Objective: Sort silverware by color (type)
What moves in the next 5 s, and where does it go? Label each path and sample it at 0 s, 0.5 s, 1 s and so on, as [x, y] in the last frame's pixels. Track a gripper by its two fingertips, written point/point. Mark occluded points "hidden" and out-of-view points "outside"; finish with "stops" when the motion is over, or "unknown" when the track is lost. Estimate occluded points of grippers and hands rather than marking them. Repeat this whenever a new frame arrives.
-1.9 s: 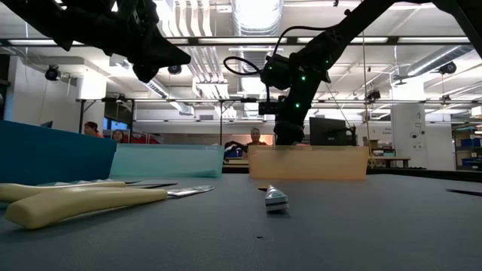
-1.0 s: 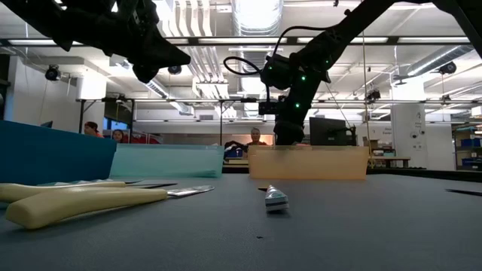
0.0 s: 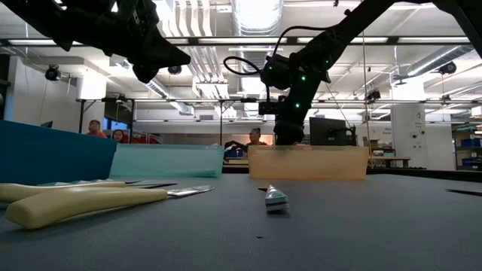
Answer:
robot's left gripper: [188, 60]/[188, 60] [188, 60]/[188, 60] [188, 60]/[188, 60] [188, 58]/[188, 58] [187, 38]/[187, 38] [177, 64]/[177, 64] [156, 108]/[156, 108] [157, 125]/[157, 125] [157, 126]/[157, 126] [155, 134]/[155, 134] [154, 144]/[154, 144]
robot's right gripper: [277, 155]/[277, 154] [277, 155]/[277, 154] [273, 140]/[273, 139] [265, 112]/[266, 111] [257, 85]/[257, 85] [265, 80]/[264, 80] stops

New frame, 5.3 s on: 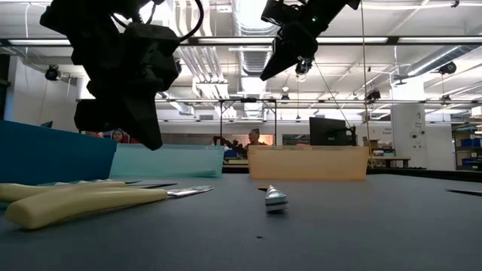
robot's left gripper: [156, 146]/[156, 146] [150, 147]/[150, 147] [135, 159]/[135, 159] [141, 163]/[141, 163] [146, 173]/[146, 173] [144, 173]/[144, 173] [138, 175]/[144, 172] [130, 178]/[138, 175] [130, 178]/[142, 174] [135, 177]/[148, 173] [132, 191]/[145, 190]
robot's right gripper: [262, 80]/[262, 79] [262, 79]/[262, 79] [263, 81]/[263, 81] [264, 82]/[264, 82] [265, 83]/[265, 83] [266, 86]/[266, 85] stops

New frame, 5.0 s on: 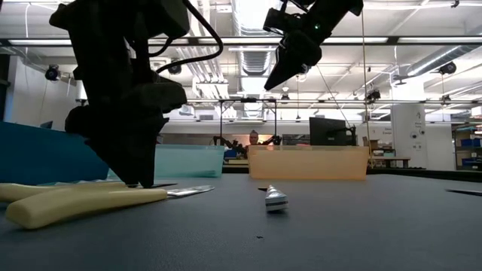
cream-handled knife: [74, 189] [74, 189] [79, 188] [82, 187] stops
robot's left gripper: [132, 191]/[145, 190] [134, 190]/[142, 190] [138, 189]/[144, 189] [144, 186]/[151, 185] [156, 168]/[163, 167] [164, 150]/[170, 148] [172, 112]/[176, 108] [155, 99]/[153, 95] [157, 110]/[156, 107] [137, 143]/[137, 140] [102, 162]/[103, 159]
robot's right gripper: [267, 89]/[266, 89] [267, 89]/[267, 89] [267, 90]/[267, 90] [267, 91]/[267, 90] [267, 91]/[267, 90] [268, 91]/[268, 91] [273, 97]/[272, 97] [269, 109]/[269, 109] [257, 99]/[257, 100] [262, 101]/[261, 101] [277, 108]/[276, 108]

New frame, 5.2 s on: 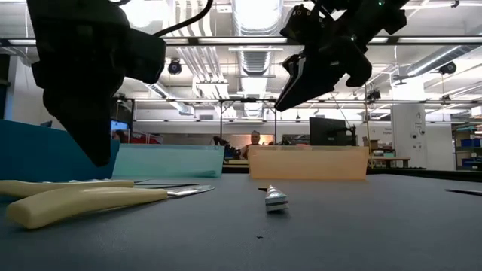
cream-handled knife: [84, 187] [84, 187] [84, 187] [84, 187] [84, 187] [84, 187] [84, 187] [86, 185] [91, 185] [94, 184] [96, 184]
knife with striped handle: [92, 183] [92, 183] [92, 183] [92, 183] [92, 183] [92, 183] [92, 183] [94, 183] [108, 182] [112, 181] [112, 181]
robot's left gripper: [103, 162]/[105, 159] [119, 152]/[119, 149] [122, 159]/[126, 156] [122, 180]/[128, 182] [129, 177]/[133, 181] [127, 180]/[131, 184] [125, 182]/[128, 187] [127, 183]/[128, 185] [130, 183]/[130, 183] [135, 181]/[135, 182] [139, 175]/[139, 175]
robot's right gripper: [278, 110]/[277, 110] [259, 89]/[258, 89] [257, 87]/[256, 86] [257, 86]/[256, 86] [257, 86]/[256, 86] [257, 86]/[256, 86] [267, 99]/[266, 98] stops

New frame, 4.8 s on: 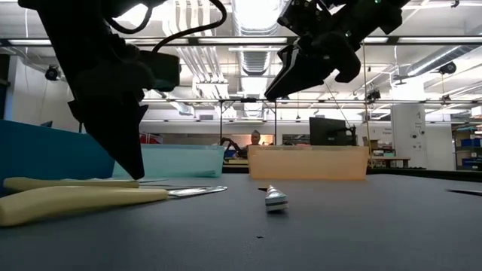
robot's left gripper: [138, 175]/[138, 175] [149, 160]/[149, 160] [144, 123]/[144, 123] [149, 69]/[149, 69] [135, 46]/[135, 46] [134, 47]/[134, 47] [141, 43]/[141, 43] [138, 60]/[138, 60] [143, 82]/[143, 82] [155, 100]/[155, 100] [157, 120]/[157, 120]
robot's right gripper: [267, 99]/[266, 98] [268, 100]/[267, 99] [272, 107]/[271, 106] [263, 107]/[263, 106] [261, 100]/[262, 99] [253, 67]/[254, 66] [251, 60]/[252, 60] [242, 49]/[243, 50] [242, 49]/[243, 50] [261, 45]/[261, 47] [272, 46]/[271, 48]

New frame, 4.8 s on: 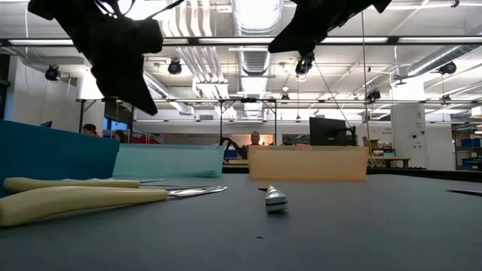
robot's left gripper: [155, 111]/[155, 111] [156, 130]/[156, 130] [153, 136]/[153, 136] [151, 164]/[151, 164] [149, 162]/[149, 162] [142, 170]/[142, 170] [139, 172]/[137, 172] [134, 190]/[132, 193] [131, 197]/[130, 199] [132, 198]/[131, 199] [139, 180]/[139, 181]
robot's right gripper: [269, 49]/[269, 51] [277, 47]/[276, 48] [281, 51]/[280, 53] [294, 64]/[293, 66] [295, 63]/[294, 65] [295, 63]/[293, 65] [295, 63]/[293, 65] [296, 70]/[294, 72] stops

